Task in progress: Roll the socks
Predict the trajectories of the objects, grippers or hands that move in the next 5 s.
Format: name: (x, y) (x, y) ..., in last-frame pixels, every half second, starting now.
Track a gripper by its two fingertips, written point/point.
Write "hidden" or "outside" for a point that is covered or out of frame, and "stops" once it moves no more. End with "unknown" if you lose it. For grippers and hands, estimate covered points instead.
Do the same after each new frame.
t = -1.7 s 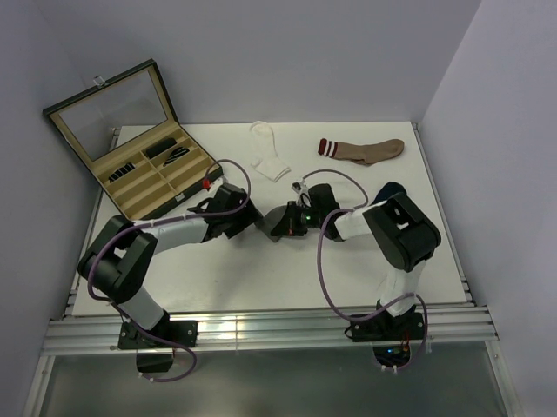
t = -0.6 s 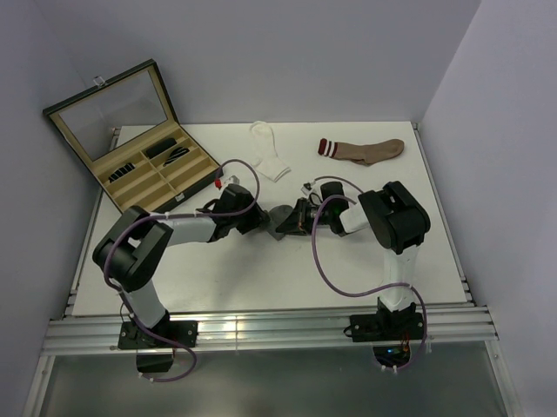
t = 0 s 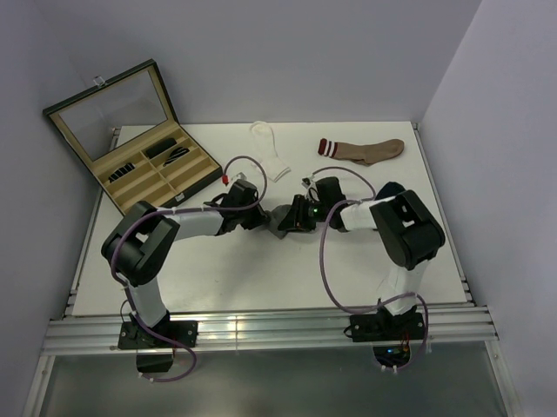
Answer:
robot's left gripper: (265, 221)/(269, 219) (265, 222)/(268, 220) (264, 223)/(268, 221) (263, 223)/(268, 220) (250, 227)/(270, 217) (255, 229)/(273, 219) (261, 225)/(276, 217) (265, 224)/(270, 221) stops
robot's right gripper: (279, 228)/(284, 229) (273, 225)/(285, 220) (270, 238)/(281, 231) (276, 233)/(276, 233) (277, 232)/(277, 232) (278, 232)/(278, 232) (278, 231)/(278, 231) (277, 231)/(277, 231) (275, 223)/(283, 222) (272, 237)/(282, 230) (268, 240)/(278, 232)

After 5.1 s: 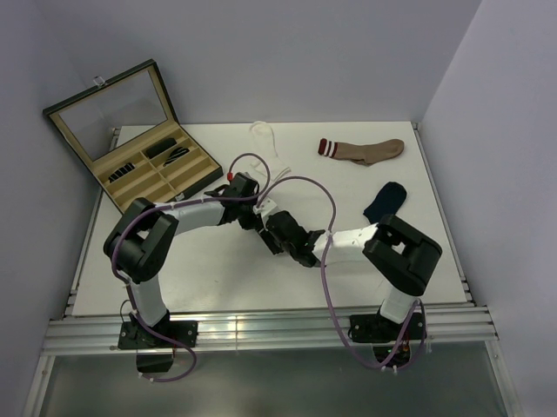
robot's left gripper: (266, 225)/(266, 225) (255, 227)/(269, 221) (243, 232)/(264, 221) (247, 231)/(265, 220) (255, 224)/(261, 220) (258, 221)/(259, 221) (257, 222)/(258, 222) (257, 223)/(258, 222) (246, 227)/(261, 220) (238, 233)/(258, 221) (236, 235)/(255, 221)
robot's right gripper: (268, 239)/(277, 231) (270, 232)/(270, 232) (269, 234)/(269, 234) (270, 235)/(270, 235) (269, 235)/(269, 235) (270, 232)/(276, 230) (264, 233)/(275, 225) (263, 237)/(271, 230) (267, 232)/(267, 232) stops

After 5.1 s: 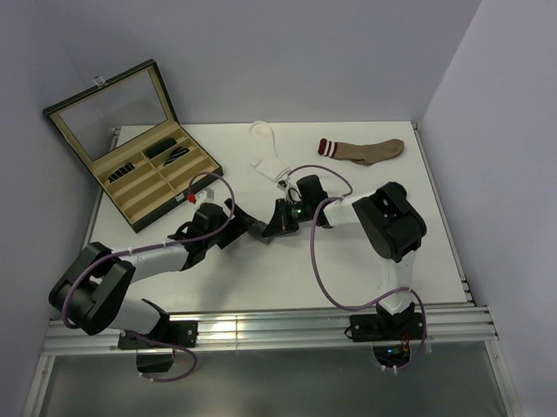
robot's left gripper: (238, 233)/(255, 220) (244, 233)/(257, 222) (255, 224)/(257, 223) (256, 224)/(258, 223) (256, 225)/(258, 224) (253, 226)/(260, 223) (238, 234)/(258, 221) (243, 234)/(260, 219) (252, 230)/(259, 223) (255, 225)/(256, 224) (239, 210)/(240, 209)
robot's right gripper: (264, 235)/(264, 235) (263, 236)/(263, 236) (264, 232)/(268, 232) (260, 233)/(269, 225) (261, 240)/(270, 231) (264, 237)/(264, 237) (261, 237)/(262, 237) (258, 240)/(259, 240) (258, 239)/(258, 239) (262, 233)/(271, 237) (297, 216)/(313, 215)

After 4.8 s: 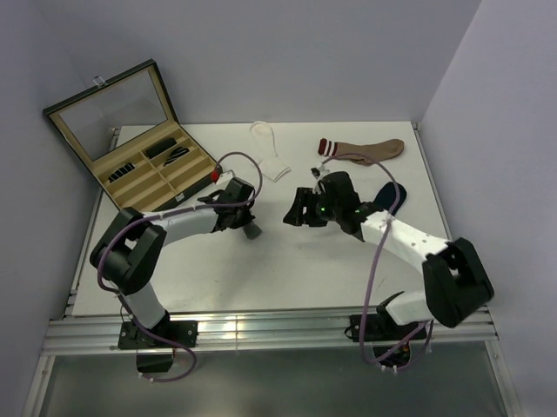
grey sock: (251, 229) hidden hidden hidden hidden hidden hidden hidden hidden (133, 182) (133, 181)
robot's left gripper: (247, 219)/(248, 219) (210, 177)/(212, 177) (162, 158)/(163, 159) (135, 162)/(137, 163) (128, 162)/(130, 162) (135, 168)/(136, 169) (140, 170)/(141, 170) (139, 172)/(141, 173) (140, 178)/(141, 179) (134, 177)/(140, 181) (134, 177)/(140, 181)
robot's right gripper: (284, 219)/(299, 220) (313, 202)/(334, 200) (319, 202)/(342, 200) (316, 205)/(339, 202) (314, 201)/(337, 200) (315, 202)/(337, 200) (315, 202)/(337, 199) (314, 198)/(336, 196) stops

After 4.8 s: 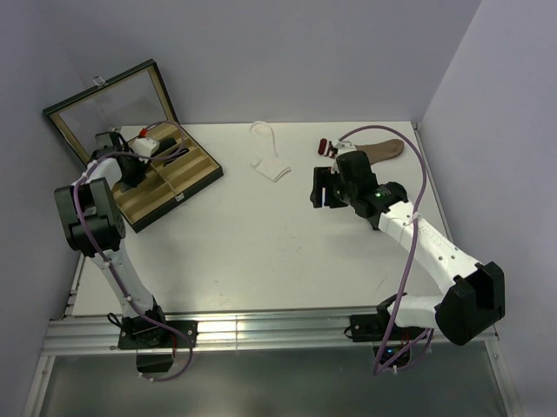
navy sock: (386, 205) (386, 205) (386, 205) (386, 205) (386, 205) (386, 205) (386, 205) (386, 205) (386, 205) (385, 207) (369, 211)
robot's left gripper: (134, 177)/(140, 181) (135, 177)/(141, 181) (133, 176)/(141, 181) (137, 176)/(142, 180) (137, 175)/(145, 180) (135, 171)/(146, 177) (139, 172)/(148, 177) (132, 156)/(144, 159) (102, 124)/(128, 119) (151, 176)/(176, 166) (162, 191)/(187, 180)
robot's right gripper: (312, 197)/(333, 195) (312, 197)/(332, 196) (311, 198)/(331, 196) (311, 198)/(330, 197) (310, 199)/(329, 197) (310, 199)/(328, 197) (309, 199)/(327, 197) (314, 192)/(333, 191) (346, 183)/(370, 192) (373, 198)/(391, 214) (359, 207)/(376, 221)

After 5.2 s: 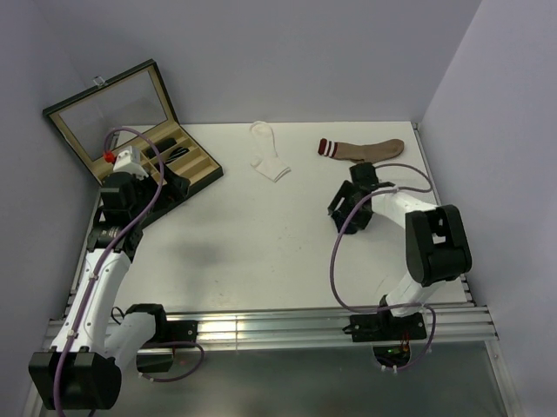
navy sock: (354, 215) (311, 228) (310, 228) (304, 224) (303, 219) (303, 219) (303, 219) (302, 220) (287, 229) (283, 232) (283, 233)
robot's left gripper: (162, 191)/(188, 181) (166, 191)/(191, 182) (171, 193)/(195, 184) (171, 193)/(195, 184) (173, 195)/(197, 186) (174, 196)/(197, 187) (174, 197)/(198, 187) (181, 198)/(204, 189) (210, 218)/(232, 208) (232, 235)/(253, 225) (248, 237)/(265, 227)
robot's right gripper: (330, 214)/(348, 226) (283, 220)/(304, 227) (302, 224)/(318, 223) (294, 227)/(310, 224) (284, 242)/(299, 233) (288, 246)/(298, 238) (285, 246)/(295, 237) (288, 240)/(288, 240) (266, 248)/(266, 248) (272, 244)/(272, 244) (271, 246)/(271, 246)

